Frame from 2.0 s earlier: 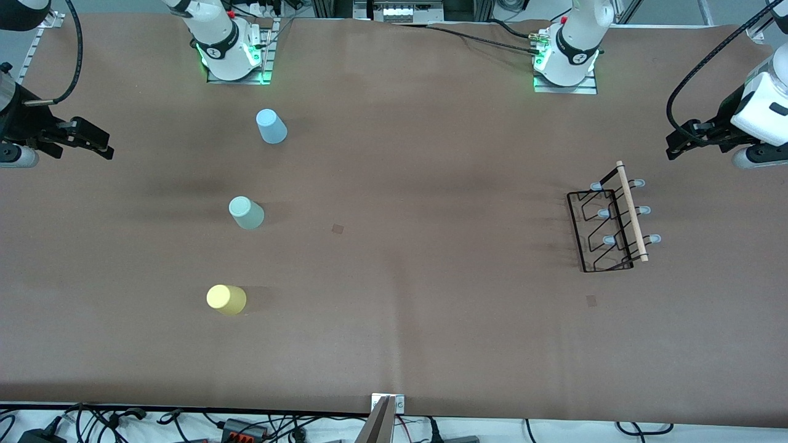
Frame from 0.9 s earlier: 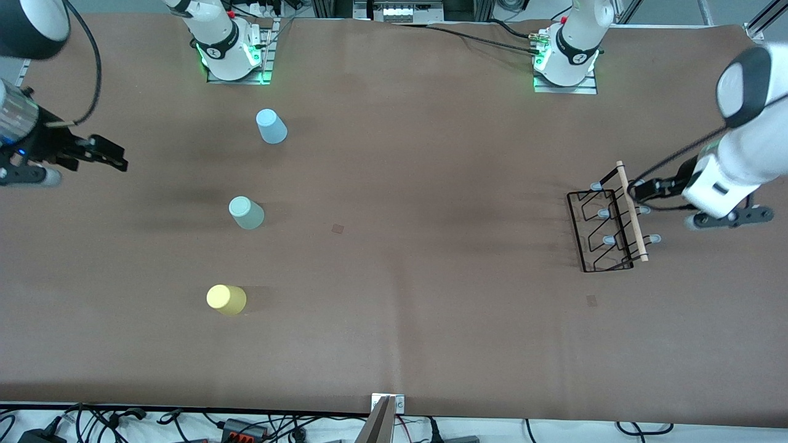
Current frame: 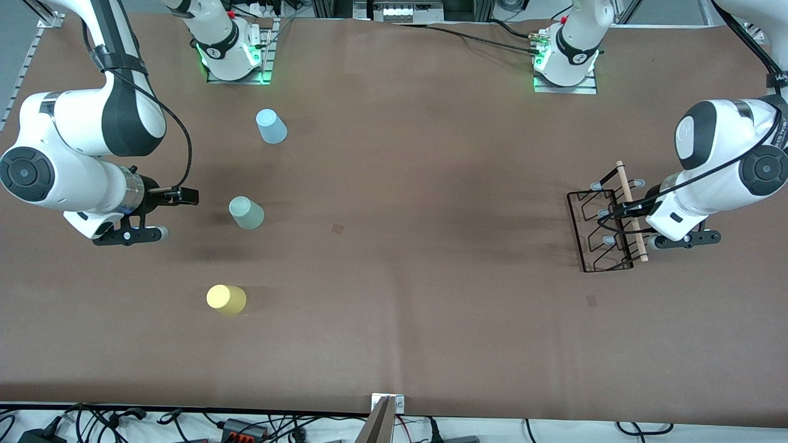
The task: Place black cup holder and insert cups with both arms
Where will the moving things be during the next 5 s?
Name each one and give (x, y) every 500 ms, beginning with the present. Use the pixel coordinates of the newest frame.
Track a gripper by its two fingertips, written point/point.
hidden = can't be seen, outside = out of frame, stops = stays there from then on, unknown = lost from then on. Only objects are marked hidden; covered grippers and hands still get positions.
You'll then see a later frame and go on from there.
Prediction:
black wire cup holder with wooden handle: (611, 221) (611, 221) (611, 221) (612, 220) (593, 219) (521, 211) (457, 194) (411, 182) (388, 188) (389, 198) (389, 199)
pale green cup: (246, 213) (246, 213) (246, 213) (246, 213) (246, 213) (246, 213) (246, 213) (244, 219) (231, 221) (242, 218) (256, 212)
robot's left gripper: (620, 214)/(646, 211) (631, 215)/(650, 212) (630, 212)/(643, 210) (633, 211)/(639, 210) (613, 209)/(619, 209) (539, 198)/(545, 198) (455, 179)/(461, 180) (408, 170)/(414, 170) (387, 174)/(393, 174) (381, 183)/(392, 184) (403, 186)/(439, 187)
robot's right gripper: (155, 204)/(193, 201) (151, 209)/(190, 206) (156, 212)/(195, 210) (194, 207)/(229, 208) (214, 206)/(247, 209) (227, 204)/(259, 209) (225, 206)/(256, 211) (229, 211)/(250, 215) (213, 212)/(238, 216) (222, 211)/(247, 213) (241, 202)/(267, 202)

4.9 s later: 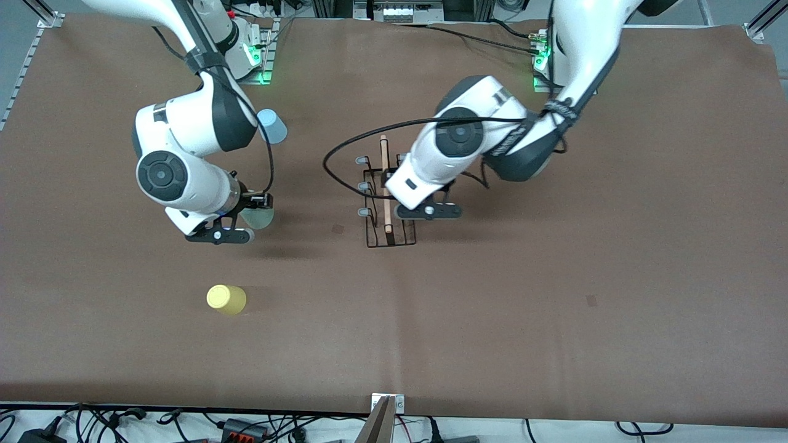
pale green cup: (256, 212) hidden hidden hidden hidden hidden hidden hidden (363, 167) stops
robot's left gripper: (396, 185)/(430, 186) (474, 197)/(515, 202) (512, 210)/(553, 213) (558, 212)/(600, 213) (633, 187)/(681, 184) (644, 174)/(692, 169) (649, 165)/(697, 160) (641, 163)/(689, 158) (646, 165)/(695, 160) (646, 162)/(694, 157) (650, 161)/(699, 155)
robot's right gripper: (238, 204)/(264, 205) (300, 168)/(326, 163) (333, 146)/(357, 140) (336, 147)/(361, 142) (345, 147)/(370, 141) (346, 152)/(370, 147) (344, 163)/(378, 158) (259, 210)/(295, 218) (203, 262)/(236, 272) (204, 292)/(238, 299) (201, 297)/(236, 301)

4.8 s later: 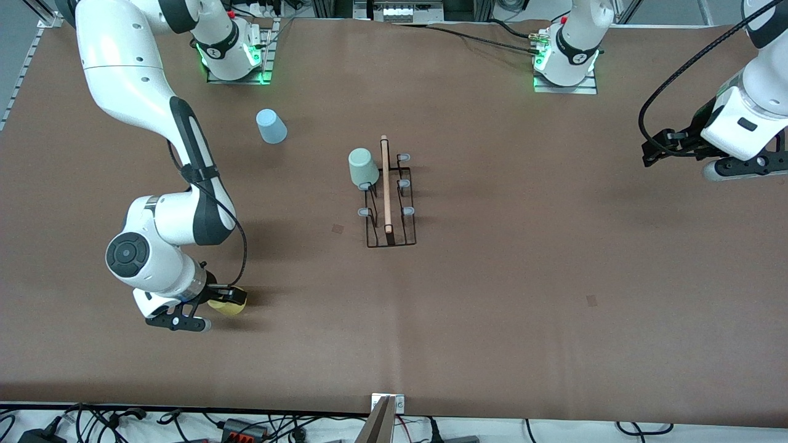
yellow cup: (227, 299) (227, 299) (227, 299) (260, 272) (294, 244) (324, 220) hidden hidden hidden (366, 217) (366, 217)
robot's right gripper: (205, 297)/(239, 301) (198, 299)/(233, 302) (200, 303)/(235, 306) (208, 298)/(231, 297) (228, 267)/(254, 263) (312, 219)/(338, 217) (336, 213)/(362, 213) (346, 218)/(371, 220) (348, 223)/(373, 224) (336, 224)/(375, 227) (253, 228)/(297, 228)

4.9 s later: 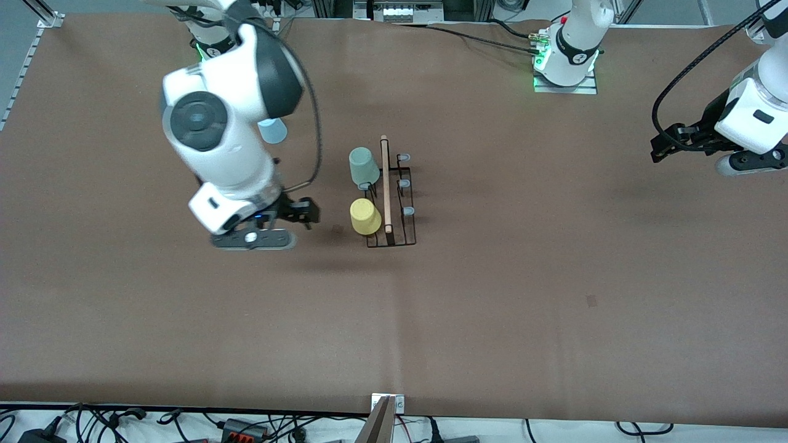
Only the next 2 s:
robot's right gripper: (264, 226)/(307, 226) (141, 230)/(186, 236) (44, 214)/(91, 218) (56, 170)/(103, 172) (60, 151)/(107, 152)

